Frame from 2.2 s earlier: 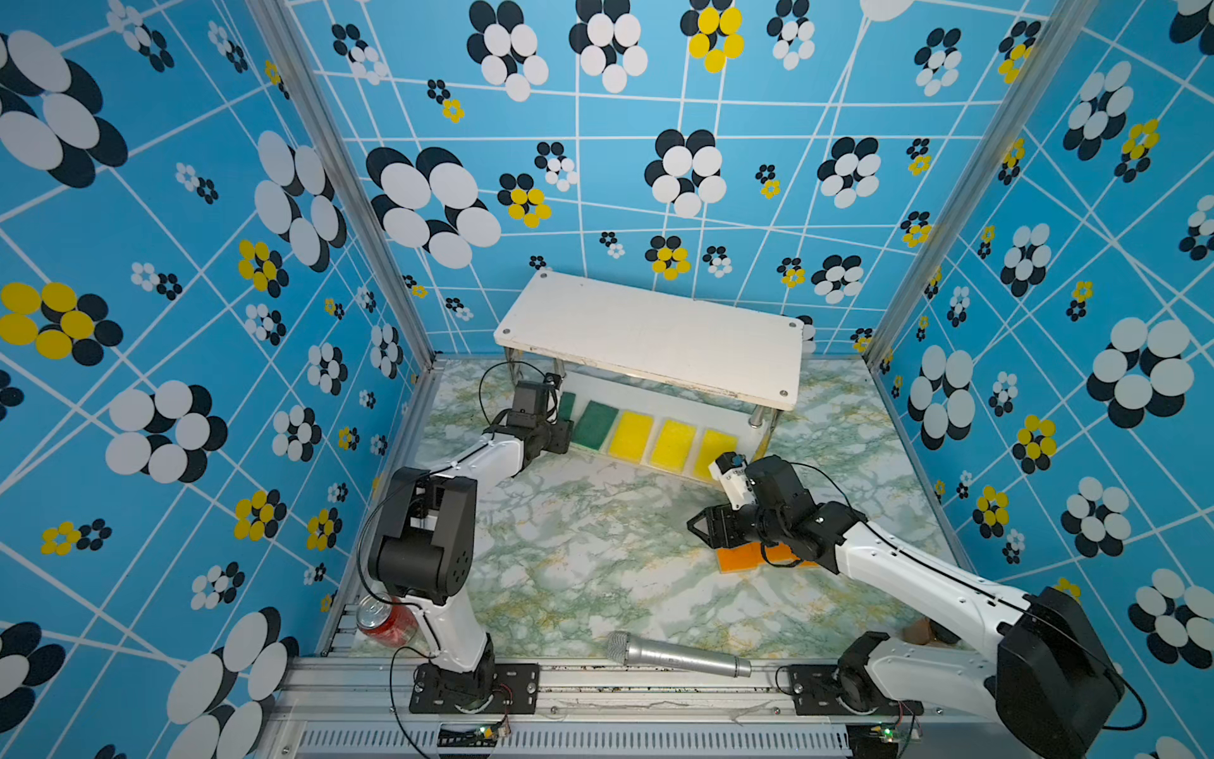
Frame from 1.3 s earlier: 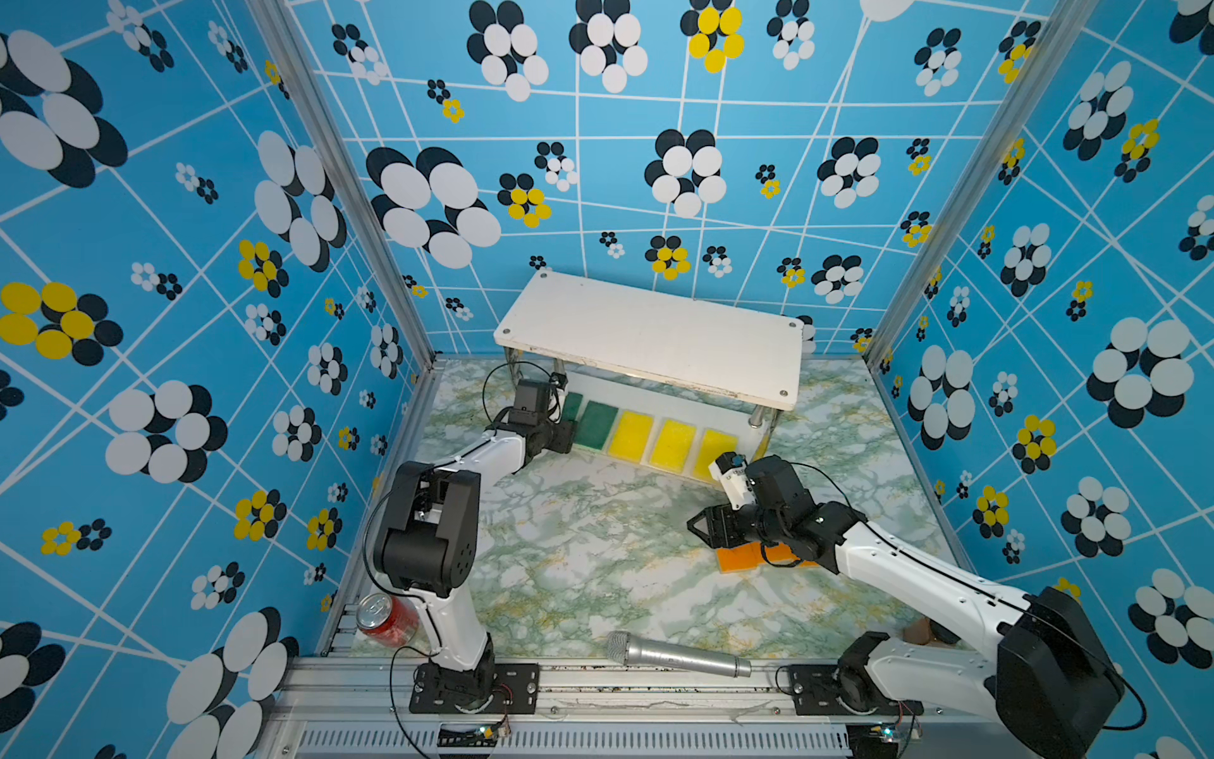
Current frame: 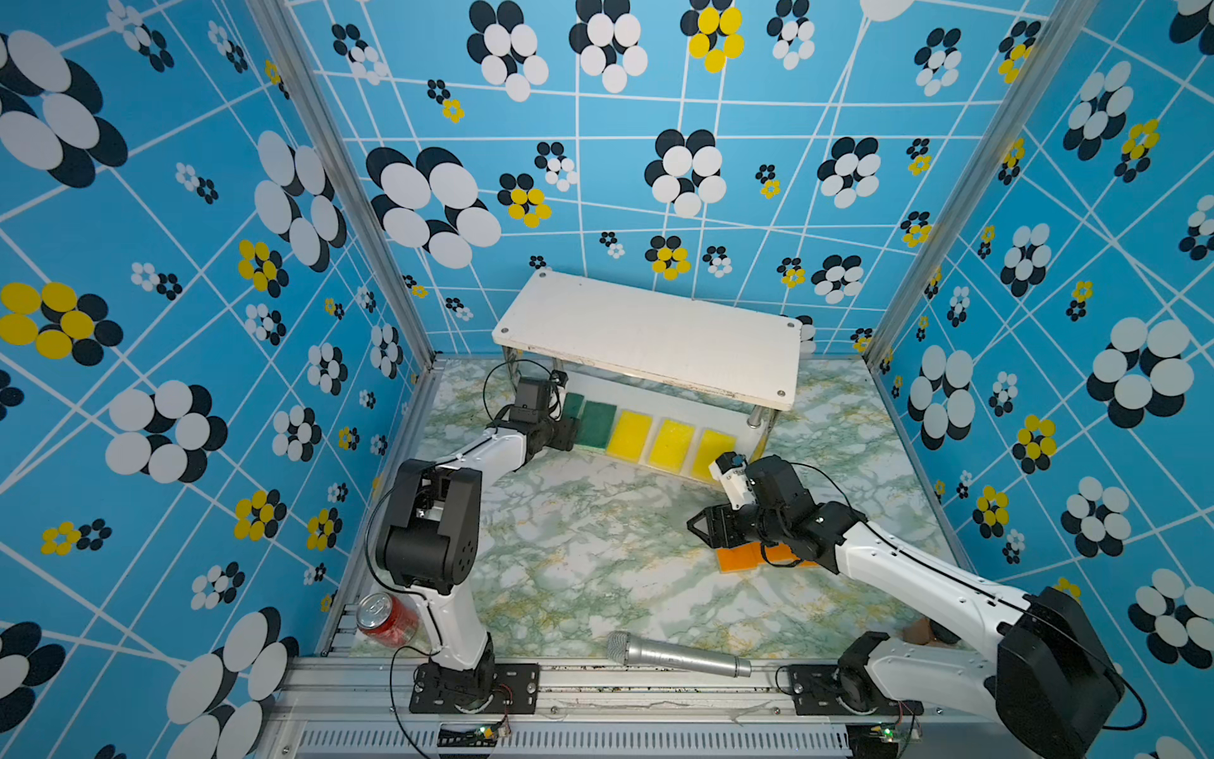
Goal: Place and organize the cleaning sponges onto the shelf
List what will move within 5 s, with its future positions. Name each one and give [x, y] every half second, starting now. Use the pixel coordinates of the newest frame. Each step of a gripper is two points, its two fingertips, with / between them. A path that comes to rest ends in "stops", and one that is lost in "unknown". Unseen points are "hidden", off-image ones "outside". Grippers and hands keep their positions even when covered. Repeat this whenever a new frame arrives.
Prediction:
robot's left gripper: [545, 419]/[574, 427] [542, 421]/[574, 430] [539, 421]/[572, 431] [539, 419]/[573, 429] [542, 414]/[576, 425] [555, 436]/[592, 448] [552, 452]/[590, 464] [568, 472]/[611, 489] [588, 481]/[630, 498] stops
robot's right gripper: [689, 525]/[712, 519] [689, 525]/[712, 519] [689, 525]/[712, 519] [689, 525]/[712, 519] [689, 525]/[712, 519] [688, 526]/[712, 520] [688, 525]/[712, 520] [704, 526]/[730, 521] [724, 530]/[753, 529] [714, 528]/[743, 529] [705, 525]/[734, 525]

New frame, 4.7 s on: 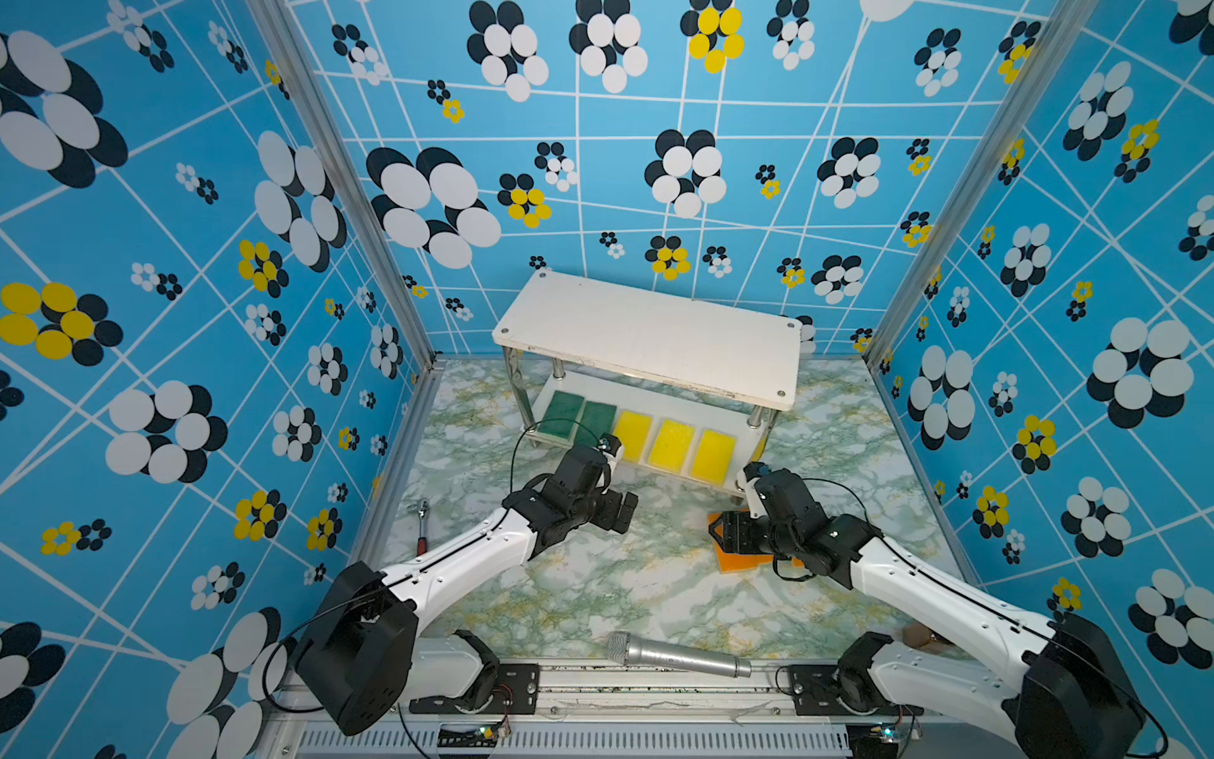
orange sponge: [734, 539] [734, 539] [734, 539] [734, 539] [724, 534] [688, 535] [684, 536] [685, 537] [685, 537] [683, 537] [657, 545]
robot's left gripper: [594, 484]/[636, 503] [595, 484]/[637, 504] [593, 494]/[636, 512] [599, 504]/[641, 522] [602, 507]/[645, 526] [596, 511]/[639, 530] [605, 530]/[647, 548] [618, 533]/[660, 553] [618, 531]/[660, 551] [616, 544]/[658, 565] [601, 548]/[644, 568]
robot's right gripper: [710, 529]/[739, 529] [703, 523]/[731, 523] [706, 524]/[736, 524] [725, 546]/[757, 548] [707, 557]/[739, 555] [673, 556]/[702, 547] [691, 540]/[723, 533] [704, 544]/[737, 538] [722, 541]/[758, 537] [706, 543]/[740, 534] [675, 549]/[706, 537]

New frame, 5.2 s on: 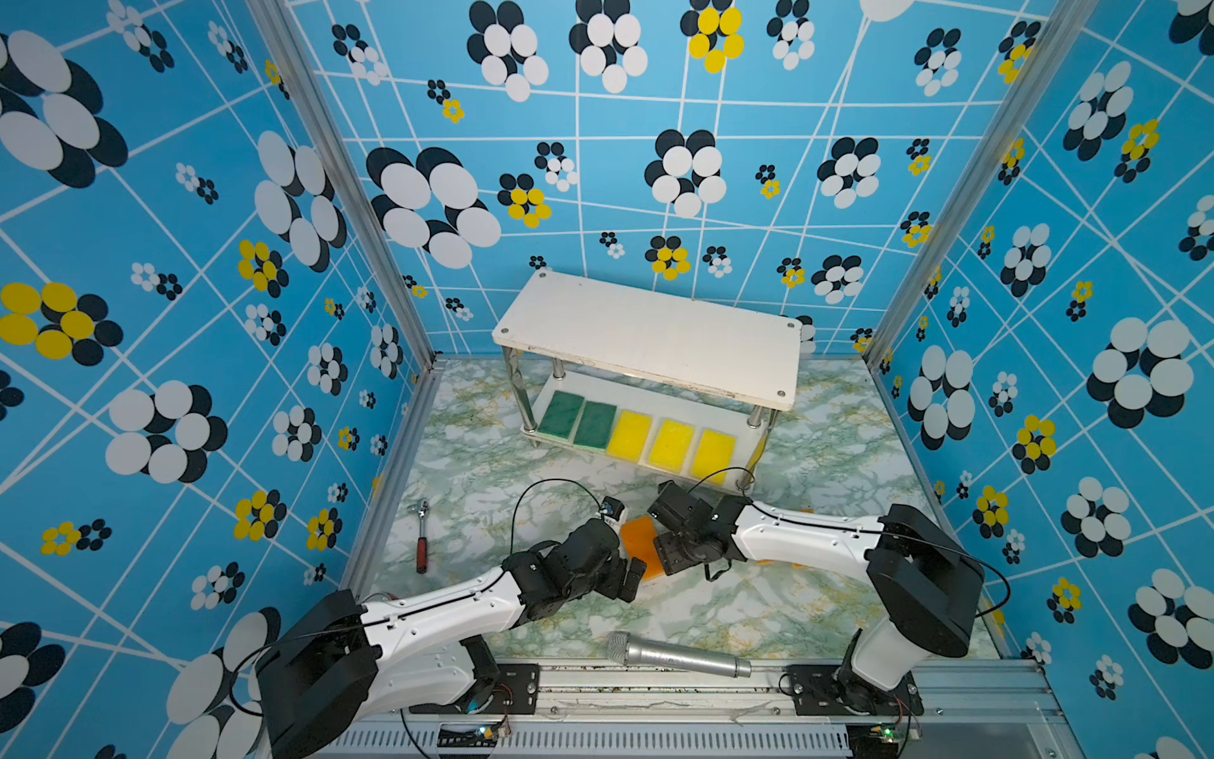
robot's left gripper: [601, 548]/[644, 567] [609, 565]/[653, 584] [639, 559]/[686, 575] [608, 562]/[657, 571] [597, 559]/[644, 561] [566, 552]/[612, 546] [557, 561]/[603, 560] [595, 540]/[639, 555] [610, 557]/[653, 578] [603, 543]/[648, 562] [596, 553]/[640, 572]
robot's right gripper: [663, 556]/[693, 543] [674, 544]/[706, 532] [696, 544]/[729, 534] [703, 545]/[736, 536] [703, 548]/[735, 537] [668, 553]/[698, 539] [640, 558]/[666, 542] [698, 525]/[729, 515] [707, 529]/[739, 522] stops

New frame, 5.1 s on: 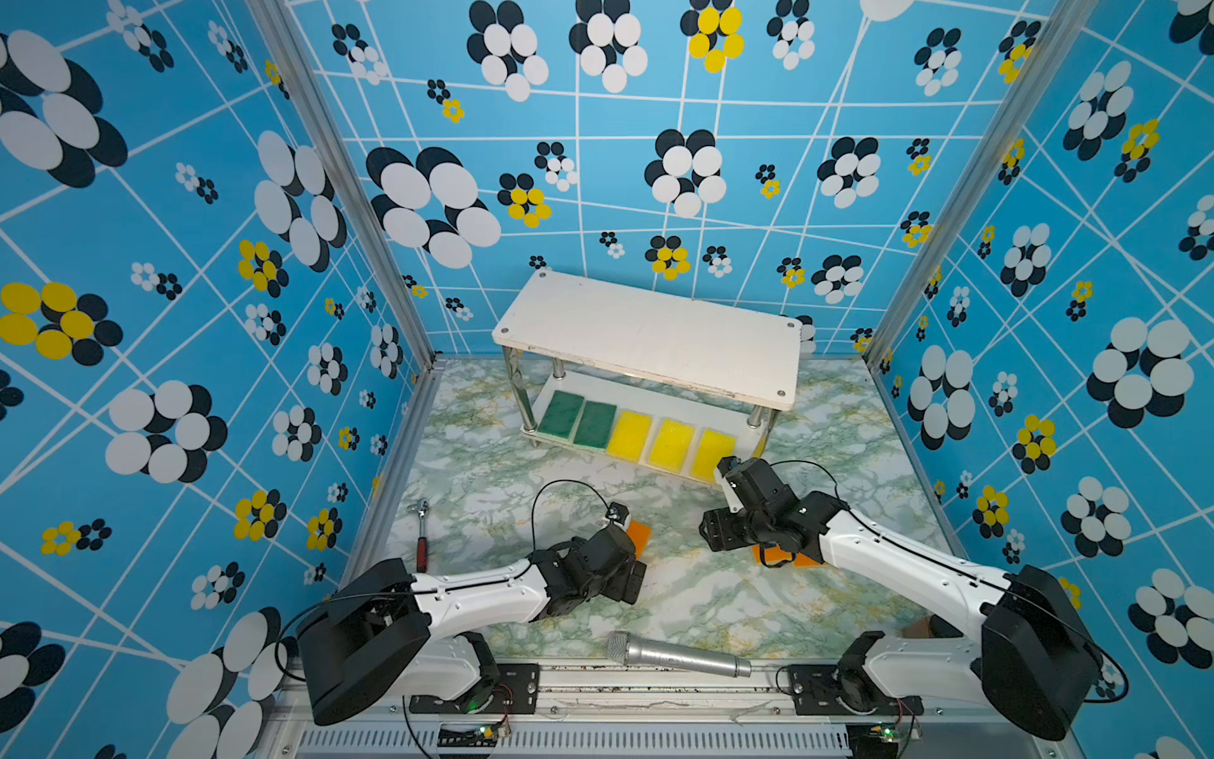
orange sponge: [630, 548] [630, 548] [632, 548] [635, 534] [648, 452] [673, 353] [753, 315] [756, 320] [756, 328] [754, 338] [753, 347]
robot's left gripper: [597, 553]/[641, 571] [599, 554]/[642, 573] [601, 558]/[637, 575] [601, 555]/[630, 571] [609, 464]/[645, 481] [640, 366]/[681, 387] [718, 324]/[756, 343] [718, 329]/[756, 346] [716, 336]/[756, 351] [712, 349]/[752, 363] [719, 359]/[760, 374]
robot's right gripper: [701, 530]/[733, 523] [699, 529]/[730, 522] [698, 527]/[730, 521] [701, 523]/[732, 517] [703, 526]/[734, 520] [709, 551]/[739, 543] [715, 558]/[746, 550] stops

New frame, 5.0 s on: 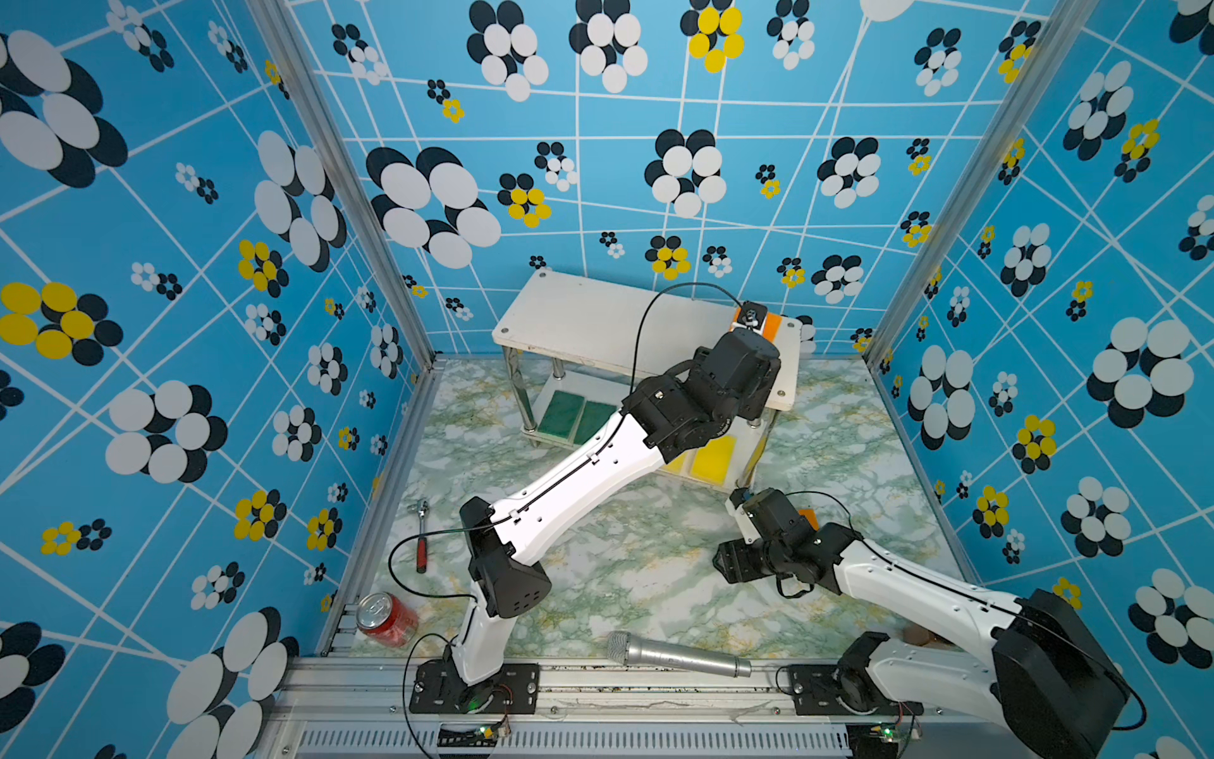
orange sponge: hidden hidden hidden hidden hidden [764, 535] [764, 535] [764, 535] hidden hidden [700, 531]
robot's left gripper: [719, 359]/[760, 374] [716, 357]/[758, 372] [714, 356]/[758, 372] [709, 352]/[767, 373] [673, 362]/[734, 388] [610, 417]/[666, 442] [590, 426]/[646, 445] [588, 437]/[643, 455] [585, 440]/[639, 455] [582, 446]/[636, 461] [577, 477]/[628, 492]
robot's right gripper: [714, 563]/[744, 555] [714, 563]/[744, 555] [714, 563]/[744, 555] [715, 561]/[745, 554] [731, 546]/[765, 544] [745, 536]/[782, 538] [752, 527]/[789, 531] [750, 540]/[787, 544] [736, 540]/[772, 543] [701, 542]/[735, 539] [686, 544]/[724, 539]

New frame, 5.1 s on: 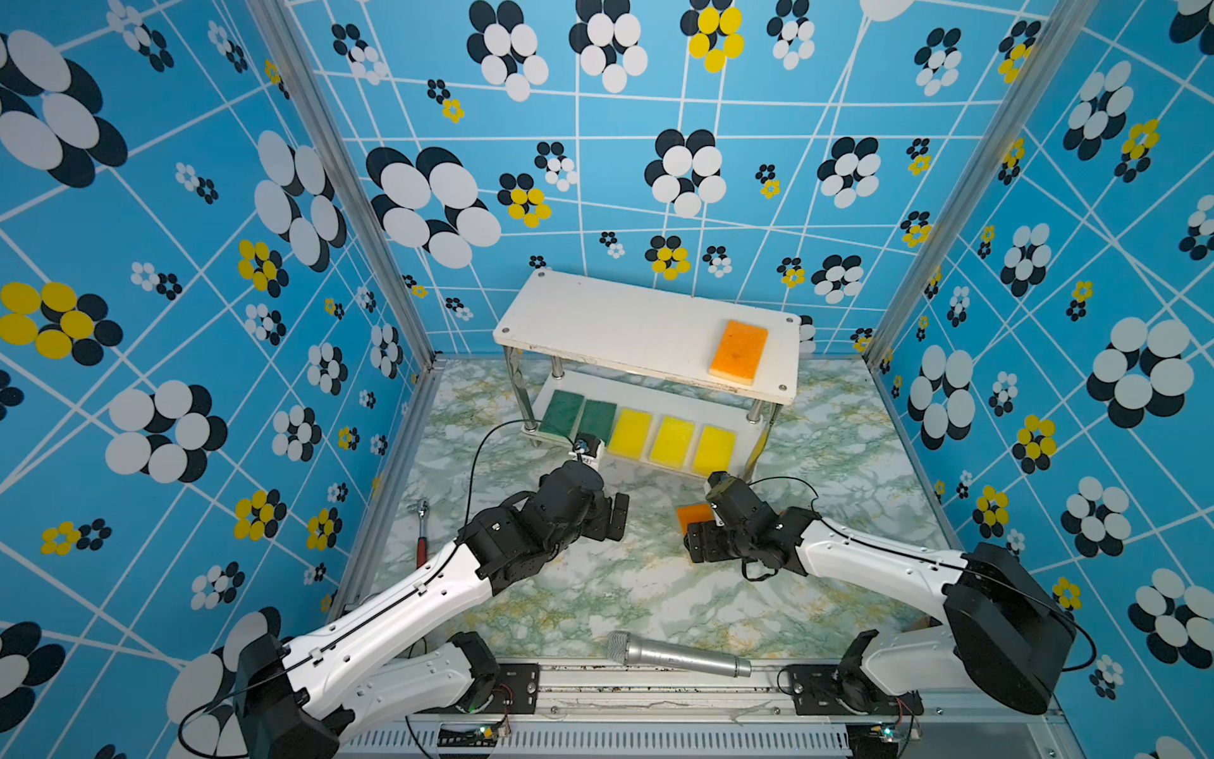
orange sponge: [700, 531] [700, 531] [700, 531] [682, 530] stops
robot's left gripper: [575, 485]/[626, 499] [586, 528]/[635, 541] [596, 533]/[644, 546] [595, 539]/[642, 553] [620, 536]/[663, 557] [646, 537]/[683, 570] [650, 529]/[686, 563] [648, 526]/[683, 560] stops
robot's right gripper: [686, 542]/[724, 537] [727, 535]/[772, 533] [740, 549]/[785, 546] [692, 550]/[732, 542] [704, 533]/[745, 528] [732, 522]/[775, 524] stops

